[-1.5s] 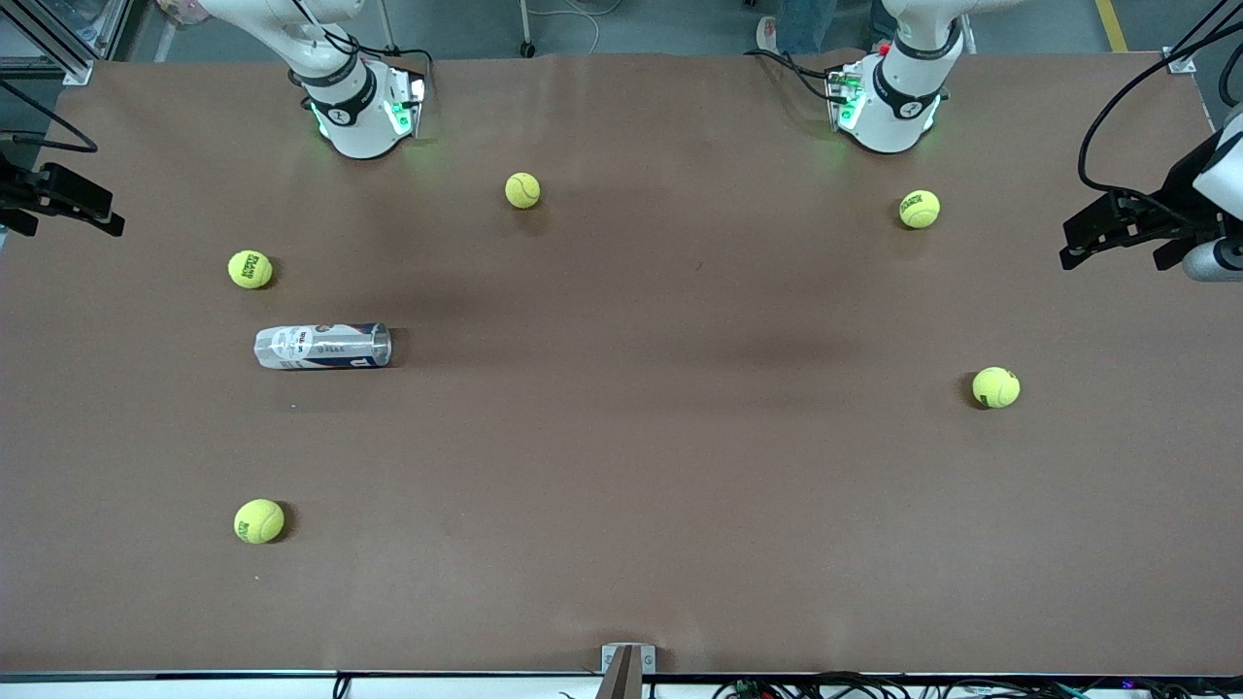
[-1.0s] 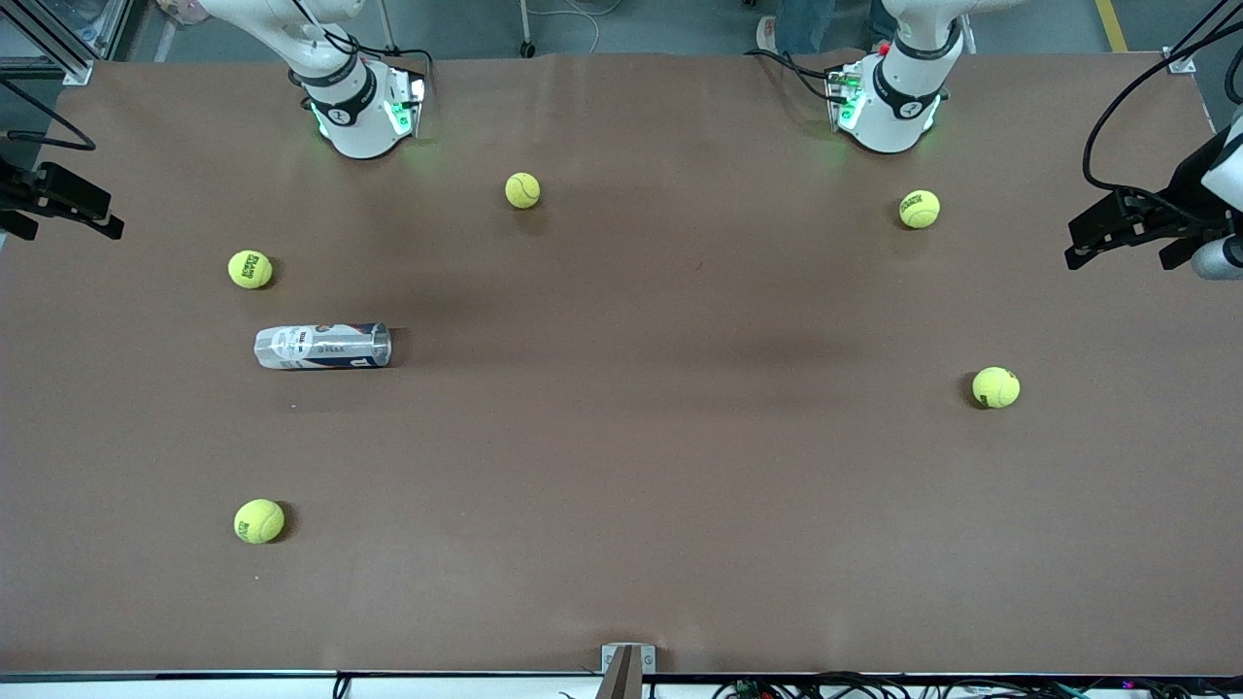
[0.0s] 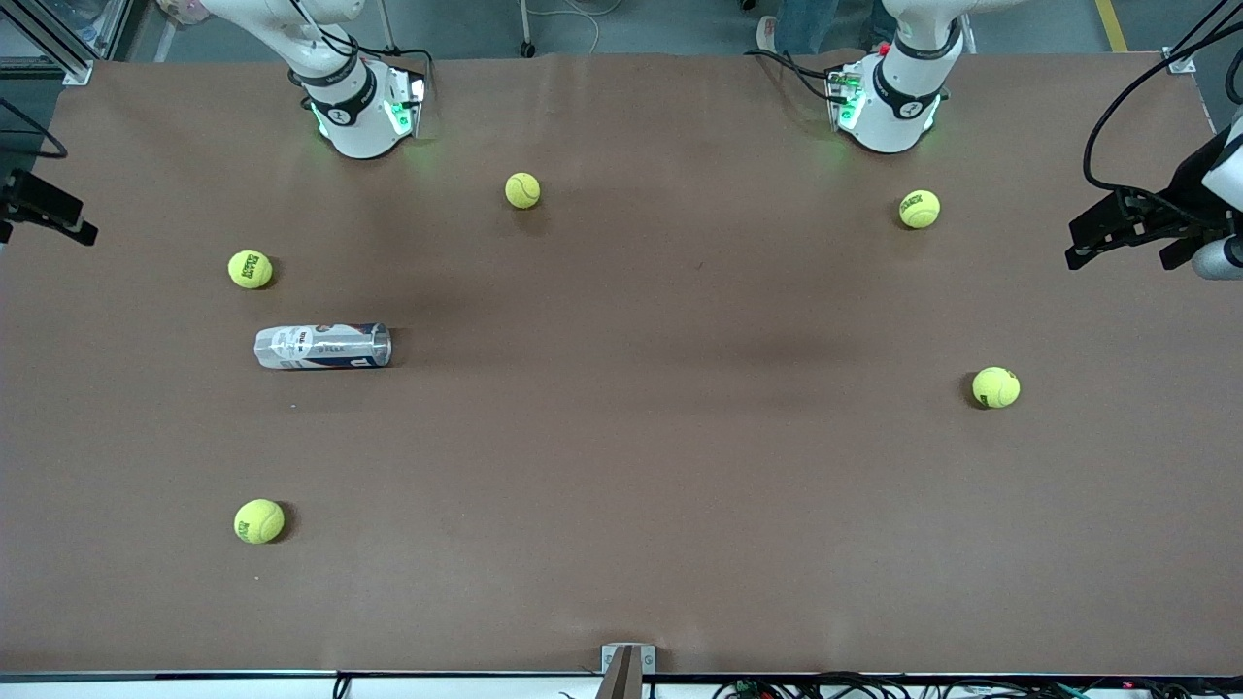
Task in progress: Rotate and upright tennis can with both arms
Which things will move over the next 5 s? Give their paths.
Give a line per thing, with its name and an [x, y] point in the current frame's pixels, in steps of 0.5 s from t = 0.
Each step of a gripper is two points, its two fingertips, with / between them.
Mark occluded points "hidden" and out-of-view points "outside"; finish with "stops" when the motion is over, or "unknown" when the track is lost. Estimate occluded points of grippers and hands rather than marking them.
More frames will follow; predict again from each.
clear tennis ball can: [322, 346] [322, 346] [322, 346] [322, 346] [322, 346] [322, 346] [323, 346] [324, 353] [326, 351] [352, 351] [455, 348]
robot's right gripper: [12, 236]/[92, 238] [44, 282]/[113, 295] [72, 272]/[105, 327] [163, 288]/[168, 351] [246, 304]/[242, 361] [280, 313]/[273, 365] [292, 326]/[285, 375] [308, 330]/[303, 378] [318, 332]/[314, 377] [338, 335]/[335, 372] [437, 339]/[434, 377]

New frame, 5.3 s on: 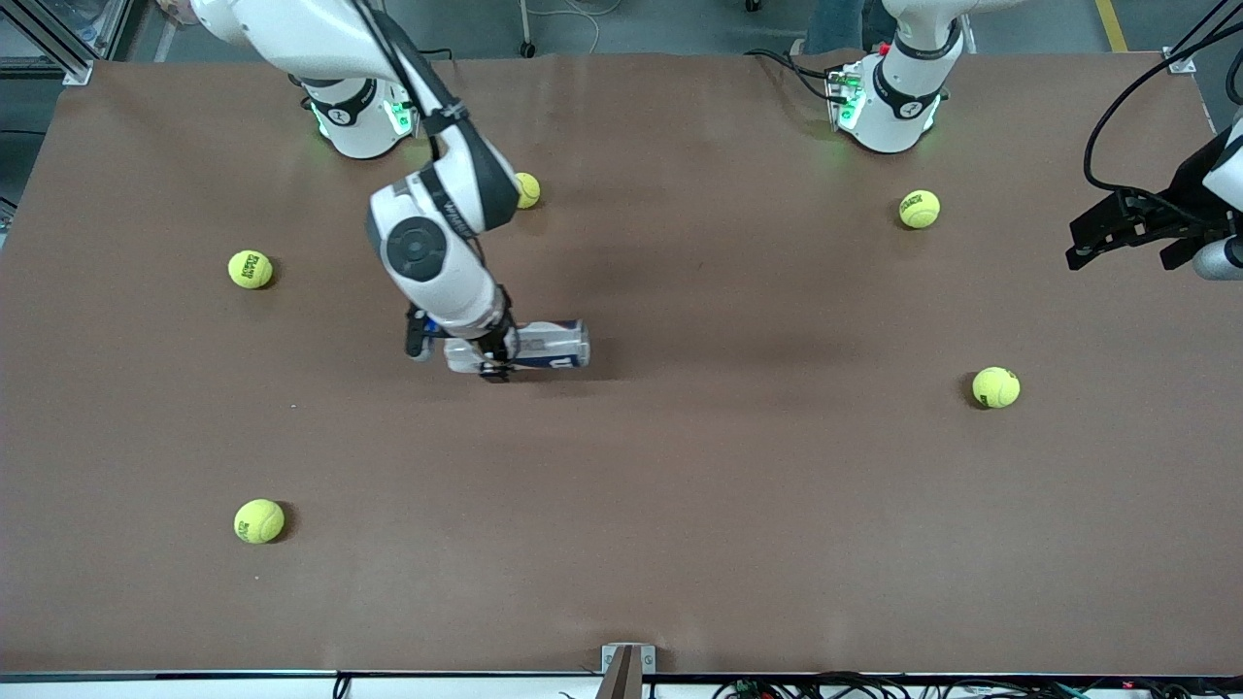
clear tennis ball can: [519, 346] [603, 346] [665, 348] [678, 355] stops
robot's left gripper: [1073, 262]/[1160, 262] [1073, 262]/[1160, 262] [1073, 262]/[1160, 262] [1073, 263]/[1160, 262] [1067, 264]/[1154, 264] [1027, 276]/[1108, 277] [893, 282]/[958, 287] [823, 334]/[867, 330] [776, 357]/[801, 350] [757, 356]/[774, 356] [720, 365]/[737, 365]
robot's right gripper: [512, 332]/[510, 370] [616, 334]/[618, 371] [655, 337]/[657, 372] [666, 343]/[668, 379] [668, 337]/[670, 382] [667, 325]/[670, 372] [655, 316]/[658, 367] [535, 336]/[564, 390] [333, 375]/[388, 409] [188, 393]/[256, 405] [96, 393]/[166, 396]

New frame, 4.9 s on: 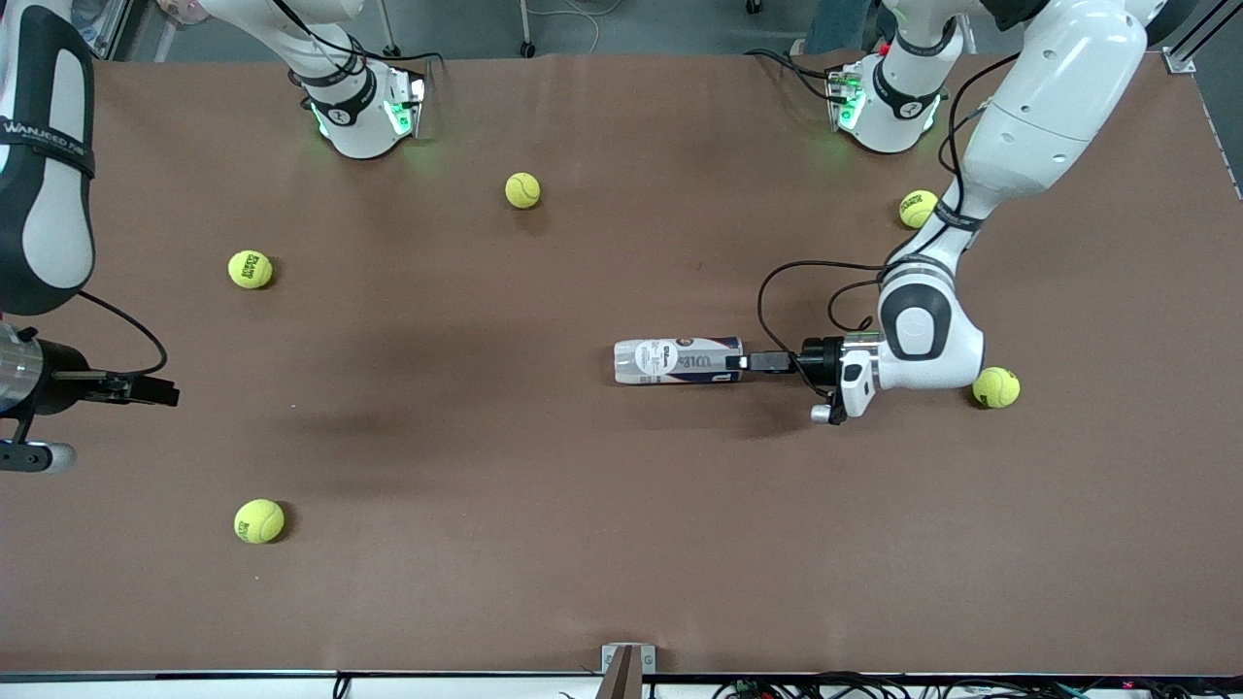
clear tennis ball can: [678, 361] [676, 365] [683, 375] [693, 384] [689, 363] [660, 329] [640, 292] [640, 283] stops
robot's left gripper: [727, 365]/[744, 365] [708, 367]/[719, 367] [715, 385]/[716, 385] [727, 394]/[728, 394] [703, 371]/[705, 370] [651, 335]/[654, 334] [622, 289]/[625, 288] [612, 283]/[616, 282] [595, 288]/[628, 278] [593, 291]/[652, 272] [728, 345]/[793, 321]
robot's right gripper: [103, 393]/[173, 398] [85, 392]/[157, 394] [85, 391]/[158, 391] [95, 381]/[171, 378] [67, 348]/[143, 347] [56, 280]/[134, 278] [43, 253]/[124, 251] [46, 243]/[128, 240] [48, 239]/[129, 236] stops

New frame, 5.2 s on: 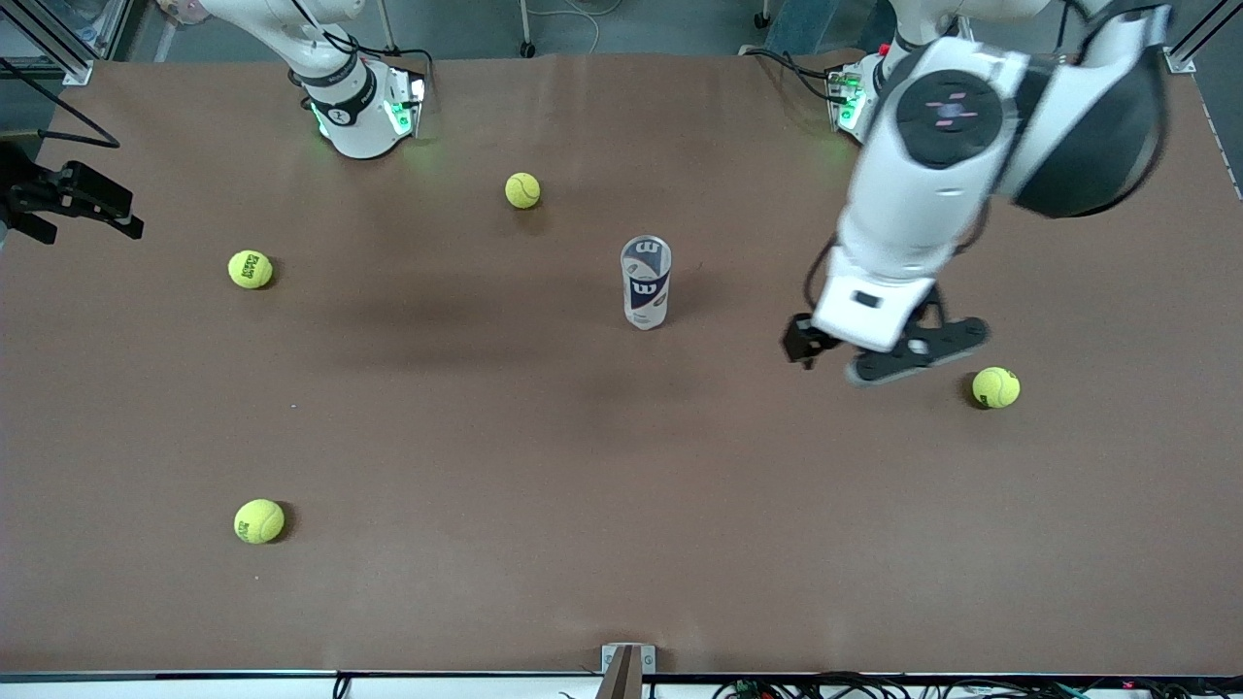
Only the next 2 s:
robot's left gripper: [803, 362]/[873, 338] [978, 351]/[1056, 338] [1055, 330]/[1138, 329] [1103, 320]/[1190, 315] [1123, 315]/[1211, 308]

